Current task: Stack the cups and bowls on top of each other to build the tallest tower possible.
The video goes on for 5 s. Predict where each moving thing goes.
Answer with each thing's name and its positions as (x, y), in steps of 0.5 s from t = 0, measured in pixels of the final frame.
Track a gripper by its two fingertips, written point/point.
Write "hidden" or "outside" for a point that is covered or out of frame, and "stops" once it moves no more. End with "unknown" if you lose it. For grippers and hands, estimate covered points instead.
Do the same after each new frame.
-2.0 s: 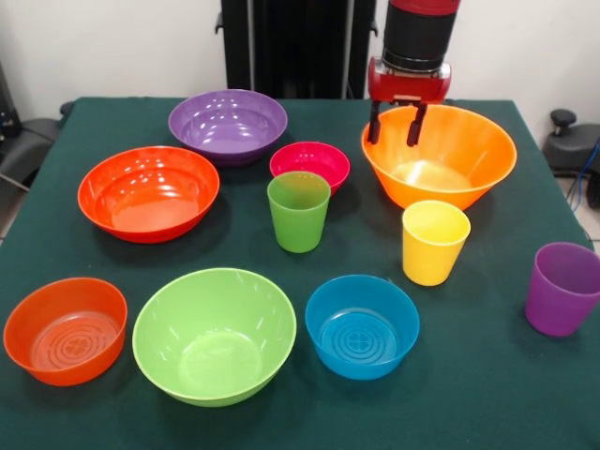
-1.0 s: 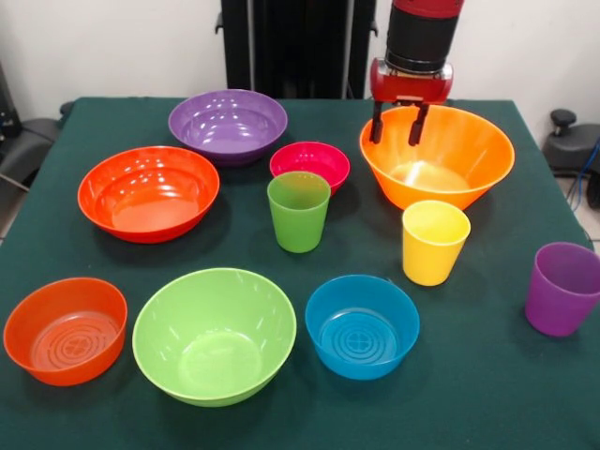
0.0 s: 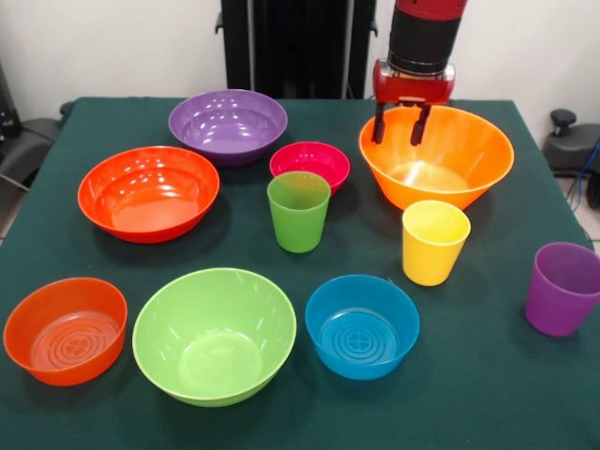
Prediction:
gripper: (413, 144)/(385, 143) (417, 139)/(387, 137) (403, 136)/(371, 133) (396, 144)/(363, 141) (385, 151)/(352, 147) (370, 159)/(336, 154) (363, 174)/(330, 170) (361, 185)/(329, 180) (360, 190)/(328, 186) (356, 191)/(324, 187) (351, 192)/(319, 188)

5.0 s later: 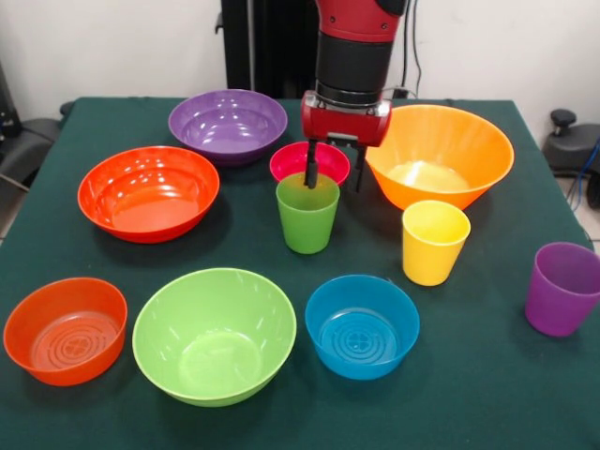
green cup: (307, 212) (307, 212) (307, 212) (307, 212) (312, 209) (324, 206) (315, 207) (311, 208) (309, 201) (304, 195) (301, 186)
small pink bowl: (309, 172) (309, 172) (309, 172) (309, 172) (309, 172) (309, 172) (309, 172) (309, 172) (308, 158) (312, 149) (316, 147)
gripper: (351, 193)/(319, 188) (352, 194)/(320, 189) (355, 194)/(323, 190) (356, 193)/(324, 189) (367, 197)/(335, 193) (379, 197)/(348, 194) (371, 197)/(340, 193) (365, 196)/(334, 192) (359, 198)/(329, 193) (327, 191)/(327, 191) (328, 188)/(328, 188)

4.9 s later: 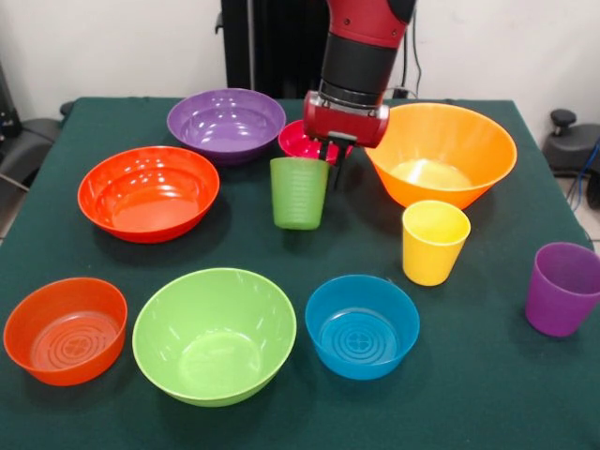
green cup: (300, 192) (314, 134) (345, 83) (372, 78) (407, 88) (428, 97) (422, 112) (412, 128) (407, 137) stops
large light orange bowl: (439, 156) (439, 156) (439, 156) (439, 156) (439, 156) (439, 156) (439, 156) (432, 152) (427, 150) stops
gripper: (329, 183)/(329, 183) (348, 114)/(348, 114) (383, 66)/(383, 66) (418, 77)/(418, 77) (457, 87)/(457, 87) (463, 97)/(463, 97) (443, 116)/(443, 116) (431, 142)/(431, 142) stops

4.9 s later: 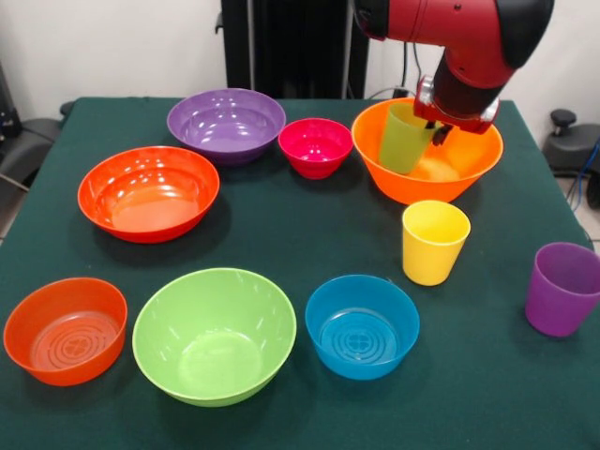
green cup: (407, 137) (407, 137) (405, 138) (398, 142) (392, 145) (387, 147) (389, 146) (398, 142) stops
gripper: (432, 145)/(432, 145) (432, 145)/(432, 145) (430, 147)/(426, 146) (427, 174)/(400, 165) (418, 181)/(390, 173) (415, 179)/(387, 170) (425, 173)/(395, 165) (426, 155)/(396, 147) (426, 147)/(396, 140) (443, 141)/(412, 135) (461, 137)/(429, 132)

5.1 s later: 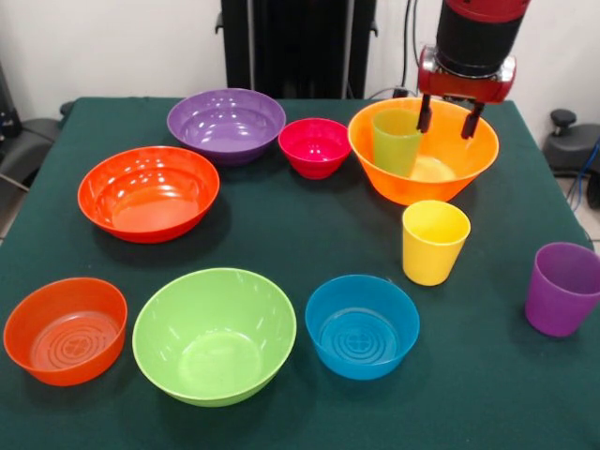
gripper: (463, 138)/(431, 133) (490, 163)/(456, 159) (533, 196)/(493, 192) (536, 237)/(491, 231) (504, 280)/(462, 272) (481, 280)/(442, 272) (486, 271)/(447, 264) (500, 243)/(459, 236) (499, 224)/(458, 217) (493, 218)/(454, 211) (495, 218)/(456, 211)

